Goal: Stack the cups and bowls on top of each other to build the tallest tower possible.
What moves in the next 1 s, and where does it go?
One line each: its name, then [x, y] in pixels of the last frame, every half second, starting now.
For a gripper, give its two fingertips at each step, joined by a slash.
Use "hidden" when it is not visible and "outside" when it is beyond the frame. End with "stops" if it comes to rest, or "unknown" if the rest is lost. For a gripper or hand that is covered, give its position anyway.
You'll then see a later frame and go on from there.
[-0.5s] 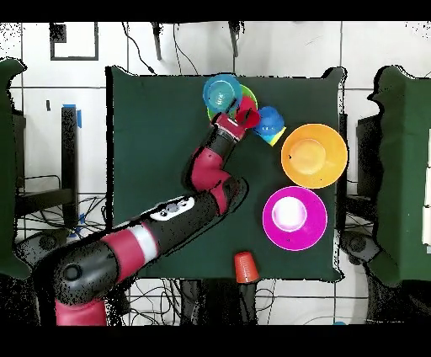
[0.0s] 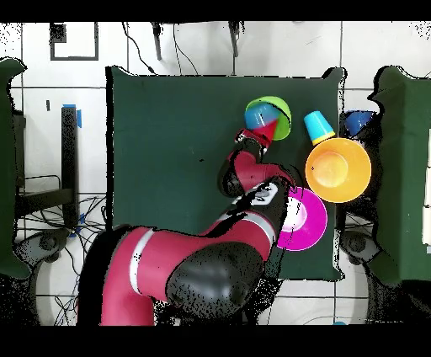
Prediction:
green bowl: [269, 119] [277, 115] [280, 114]
translucent blue bowl: [262, 119] [276, 137] [281, 144]
red cup: [265, 131] [267, 153] [267, 161]
dark blue bowl: [360, 124] [279, 83] [246, 67]
light blue cup: [319, 127] [329, 120] [333, 117]
yellow cup: [321, 131] [332, 123] [336, 121]
gripper: [256, 121]/[266, 127] [223, 148]/[234, 153] [171, 150]/[183, 154]

